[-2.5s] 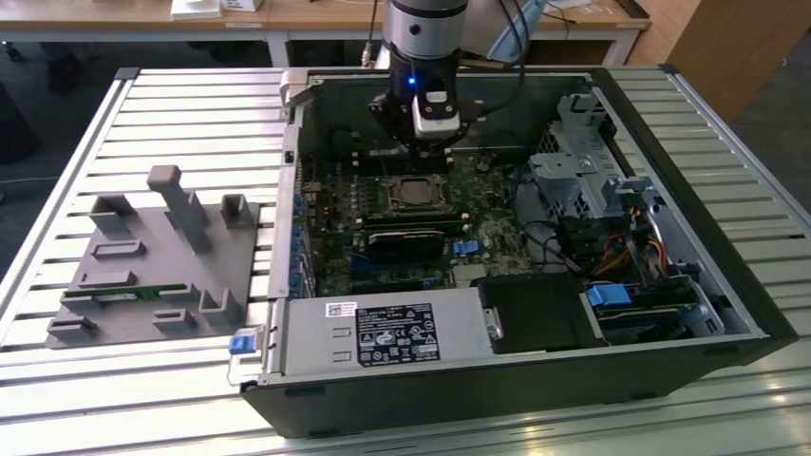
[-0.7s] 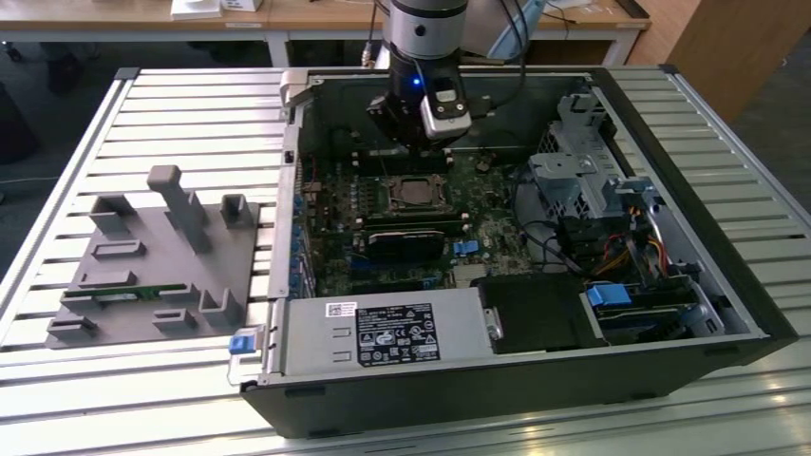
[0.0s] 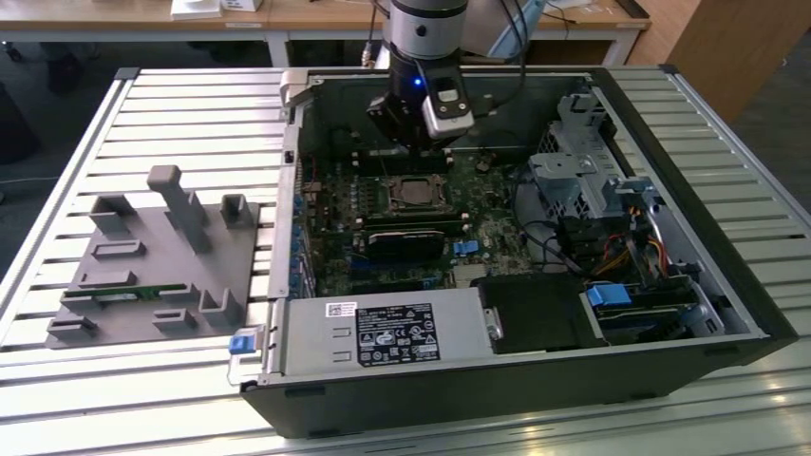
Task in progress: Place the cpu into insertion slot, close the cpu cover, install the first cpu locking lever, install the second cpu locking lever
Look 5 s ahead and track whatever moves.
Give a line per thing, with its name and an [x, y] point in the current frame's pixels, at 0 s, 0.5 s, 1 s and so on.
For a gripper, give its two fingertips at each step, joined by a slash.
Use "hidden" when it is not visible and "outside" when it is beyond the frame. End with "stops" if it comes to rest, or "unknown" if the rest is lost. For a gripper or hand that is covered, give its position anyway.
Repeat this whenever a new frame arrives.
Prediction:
gripper: [414, 173]/[414, 173] [414, 173]/[414, 173] [414, 173]/[413, 173] [414, 173]/[413, 173] [410, 174]/[410, 174] [408, 173]/[407, 173] [406, 173]/[406, 173] [403, 173]/[402, 173] [396, 174]/[396, 174] stops

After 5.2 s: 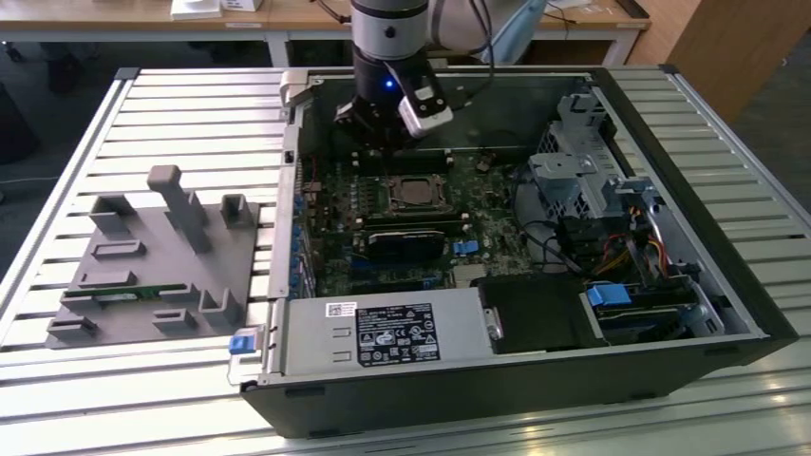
metal cpu locking lever: [384, 165] [384, 165] [384, 165] [384, 165] [384, 165] [384, 165] [384, 165] [384, 165] [385, 164] [399, 166] [409, 167]
gripper: [385, 175]/[384, 175] [379, 175]/[379, 175] [378, 174]/[377, 174] [374, 172]/[374, 172] [372, 168]/[372, 168] [370, 166]/[370, 166] [370, 162]/[369, 162] [370, 161]/[369, 161] [376, 160]/[376, 160] [390, 159]/[390, 159] [401, 158]/[401, 158]

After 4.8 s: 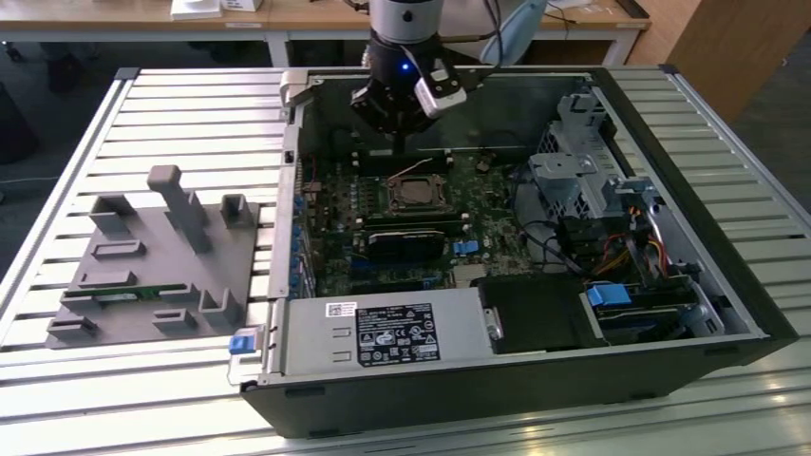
gripper: [399, 159]/[399, 159] [401, 157]/[401, 157] [401, 160]/[401, 160] [404, 161]/[403, 161] [407, 164]/[407, 164] [409, 165]/[409, 165] [410, 165]/[410, 165] [411, 166]/[411, 166] stops

